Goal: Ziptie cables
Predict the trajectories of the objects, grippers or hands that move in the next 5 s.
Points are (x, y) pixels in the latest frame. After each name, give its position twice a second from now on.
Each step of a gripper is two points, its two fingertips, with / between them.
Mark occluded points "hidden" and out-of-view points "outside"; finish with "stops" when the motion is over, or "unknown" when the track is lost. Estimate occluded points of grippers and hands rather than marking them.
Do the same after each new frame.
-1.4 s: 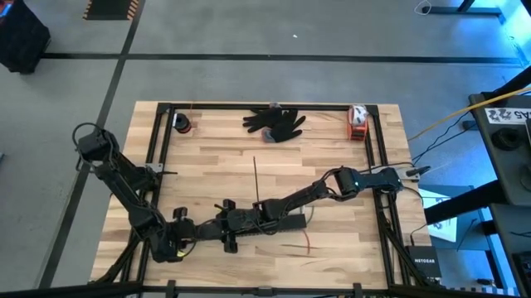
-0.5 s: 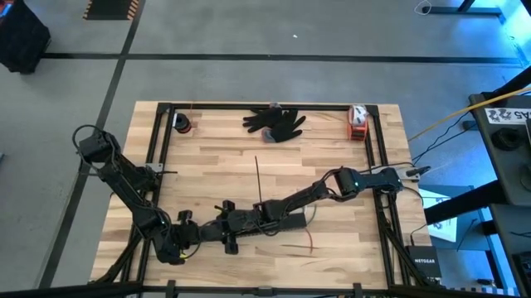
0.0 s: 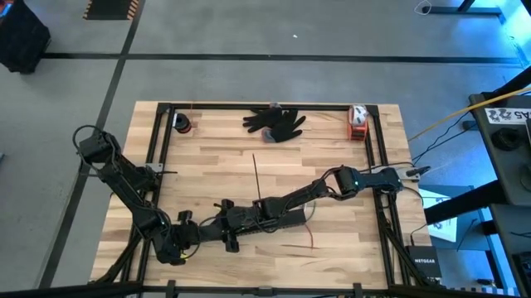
robot's left gripper: (200, 240)/(200, 242) (199, 242)/(199, 246) (199, 241)/(199, 245) (204, 240)/(203, 244) (199, 243)/(199, 251) (178, 235)/(176, 245) (192, 209)/(190, 215) (202, 176)/(202, 176) (203, 166)/(203, 166) (207, 162)/(207, 162) (208, 163)/(208, 163)
robot's right gripper: (213, 241)/(212, 229) (213, 242)/(212, 229) (213, 242)/(212, 229) (213, 241)/(212, 229) (213, 242)/(213, 227) (207, 230)/(206, 212) (211, 194)/(213, 181) (229, 172)/(228, 170) (227, 129)/(227, 129) (245, 110)/(245, 110) (262, 104)/(262, 104)

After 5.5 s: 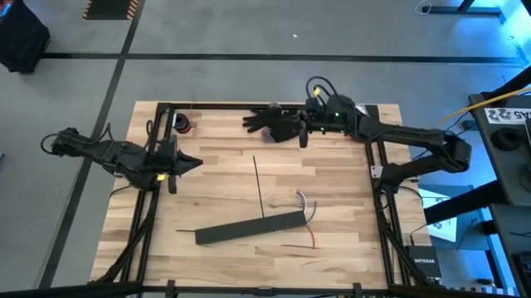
robot's right gripper: (280, 120)/(280, 120) (283, 121)/(283, 121) (283, 120)/(283, 120) (285, 127)/(285, 127) (288, 135)/(288, 135) (291, 140)/(291, 140) (299, 143)/(299, 143) (310, 147)/(310, 147) (315, 150)/(315, 150) (326, 147)/(326, 147) (329, 152)/(329, 152)

